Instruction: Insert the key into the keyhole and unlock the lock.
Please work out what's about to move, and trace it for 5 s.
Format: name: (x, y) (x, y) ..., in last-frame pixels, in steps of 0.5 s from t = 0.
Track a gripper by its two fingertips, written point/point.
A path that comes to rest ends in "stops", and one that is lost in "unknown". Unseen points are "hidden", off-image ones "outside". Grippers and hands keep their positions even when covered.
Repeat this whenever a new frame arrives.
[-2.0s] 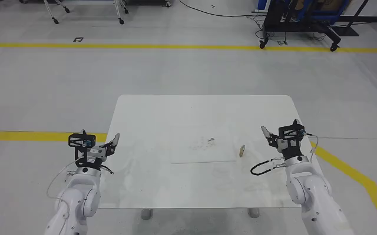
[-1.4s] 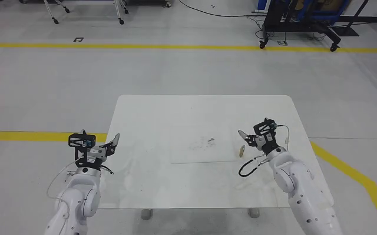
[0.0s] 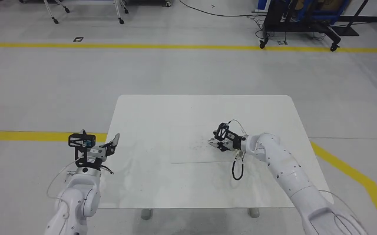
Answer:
small metal key: (211, 140) hidden hidden hidden hidden hidden (207, 149) hidden (200, 148) (203, 149) (207, 146)
white paper sheet: (203, 141) (208, 138) (213, 135) (214, 138) (213, 142) (212, 147) (207, 147) (203, 147) stops
robot's left gripper: (84, 131)/(122, 135) (84, 131)/(122, 135) (84, 131)/(122, 135) (84, 131)/(122, 135) (84, 131)/(122, 135) (105, 123)/(139, 138) (135, 119)/(164, 144) (159, 126)/(177, 154) (173, 125)/(186, 152) (179, 124)/(189, 151) (177, 119)/(193, 144)
robot's right gripper: (209, 145)/(215, 133) (208, 143)/(211, 136) (210, 138)/(210, 138) (215, 146)/(215, 146) (215, 146)/(215, 146) (211, 151)/(211, 150) (205, 150)/(205, 150) (200, 152)/(200, 151) (200, 150)/(200, 149) (205, 150)/(205, 150) (207, 147)/(207, 146)

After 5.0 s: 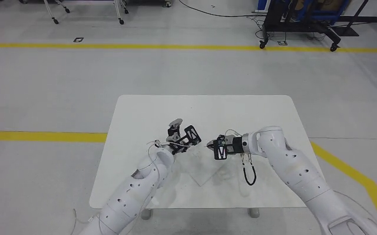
small metal key: (207, 146) (217, 144) (218, 144) (217, 145) (217, 146) (214, 148) (211, 149) stops
robot's left gripper: (177, 119)/(193, 144) (160, 115)/(186, 134) (160, 115)/(187, 134) (182, 125)/(202, 152) (192, 128)/(210, 157) (208, 141)/(212, 151) (210, 148)/(212, 151) (210, 148)/(210, 149) (205, 140)/(213, 162) (207, 145)/(213, 160) (209, 152)/(209, 152)
robot's right gripper: (207, 147)/(207, 146) (220, 143)/(220, 142) (219, 144)/(219, 144) (215, 146)/(215, 146) (218, 144)/(218, 144) (214, 148)/(214, 147) (211, 149)/(211, 149) (211, 149)/(211, 149) (211, 150)/(211, 149) stops

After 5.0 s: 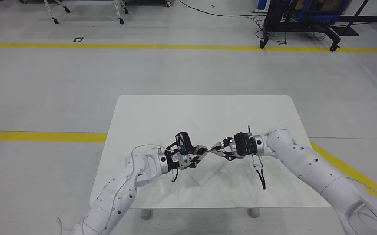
small metal key: (210, 151) (204, 146) (204, 146) (207, 149) (206, 149) (237, 130) (243, 130) (250, 128) (264, 124) (272, 124) (281, 124)
robot's left gripper: (209, 152)/(209, 152) (203, 148)/(203, 148) (202, 148)/(203, 149) (205, 151)/(205, 151) (204, 149)/(204, 150) (184, 129)/(199, 158) (195, 135)/(207, 169) (223, 141)/(227, 170) (235, 149)/(239, 162) (242, 145)/(247, 159) (240, 139)/(251, 156)
robot's right gripper: (210, 152)/(210, 151) (217, 168)/(213, 133) (214, 161)/(212, 136) (209, 155)/(208, 143) (207, 150)/(207, 149) (239, 132)/(239, 132) (244, 132)/(244, 131) (245, 131)/(245, 131) (276, 125)/(276, 125) (282, 127)/(282, 127) (285, 126)/(285, 126)

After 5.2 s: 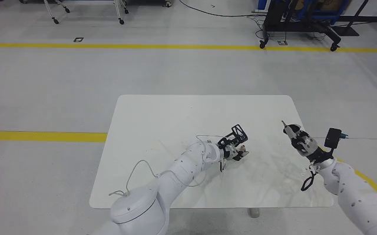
small metal key: (285, 124) (285, 124) (285, 124) (285, 124) (285, 124) (269, 124) (253, 123) (237, 123) (224, 127) (207, 132) (202, 133)
brass padlock: (242, 151) (242, 151) (243, 150) (244, 150) (244, 143) (228, 133) (211, 122) (195, 112) (193, 113) (191, 120) (194, 119)
robot's left gripper: (242, 142)/(250, 155) (242, 145)/(251, 158) (245, 148)/(248, 153) (247, 148)/(247, 148) (247, 140)/(247, 140) (210, 110)/(210, 110) (205, 108)/(205, 108) (196, 106)/(196, 106) (199, 107)/(199, 106) (194, 118)/(194, 118) (195, 115)/(195, 115)
robot's right gripper: (286, 126)/(286, 126) (286, 126)/(286, 126) (286, 126)/(286, 126) (286, 126)/(286, 126) (286, 126)/(286, 126) (264, 123)/(264, 123) (255, 125)/(255, 125) (238, 125)/(238, 124) (221, 130)/(221, 130) (208, 132)/(208, 132) (202, 134)/(202, 134)

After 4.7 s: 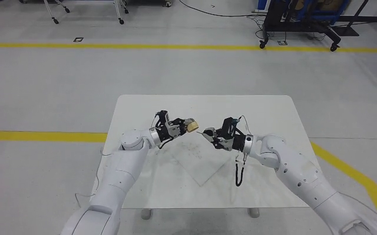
small metal key: (201, 133) (202, 132) (205, 130) (209, 126) (213, 122) (211, 125) stops
brass padlock: (191, 125) (196, 115) (200, 115) (201, 115) (204, 114) (203, 114) (203, 116) (206, 118) (208, 119) stops
robot's left gripper: (195, 120)/(195, 120) (198, 109)/(198, 109) (202, 108)/(202, 107) (203, 107)/(203, 107) (205, 106)/(205, 106) (204, 106)/(204, 106) (205, 108)/(205, 108) (208, 111)/(208, 111) (210, 113)/(210, 113) (209, 112)/(209, 112) (210, 115)/(210, 115)
robot's right gripper: (202, 134)/(202, 134) (203, 133)/(203, 133) (207, 131)/(207, 131) (210, 128)/(210, 128) (214, 124)/(214, 124) (212, 123)/(212, 123) (212, 129)/(212, 129) (211, 128)/(212, 128) (212, 127)/(212, 127) (212, 128)/(217, 126) (218, 131)/(219, 126)

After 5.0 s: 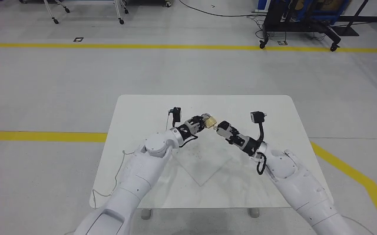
small metal key: (214, 126) (214, 127) (213, 128) (211, 123) (208, 118) (208, 118) (207, 121) (207, 123) (208, 124) (209, 123) (212, 122)
brass padlock: (209, 121) (209, 122) (210, 123) (207, 119) (203, 114) (203, 114) (202, 116) (202, 119) (203, 120) (205, 118) (207, 117)
robot's left gripper: (210, 115)/(210, 115) (209, 115)/(209, 115) (212, 118)/(212, 118) (206, 111)/(206, 111) (202, 106)/(202, 106) (202, 107)/(202, 107) (202, 111)/(202, 111) stops
robot's right gripper: (218, 131)/(219, 126) (213, 128)/(213, 128) (213, 128)/(213, 128) (212, 133)/(211, 130) (210, 139)/(211, 134) (213, 131)/(214, 132) (204, 134)/(224, 117) (205, 131)/(216, 121) (206, 130)/(212, 123) (211, 124)/(211, 124) (216, 123)/(217, 123)

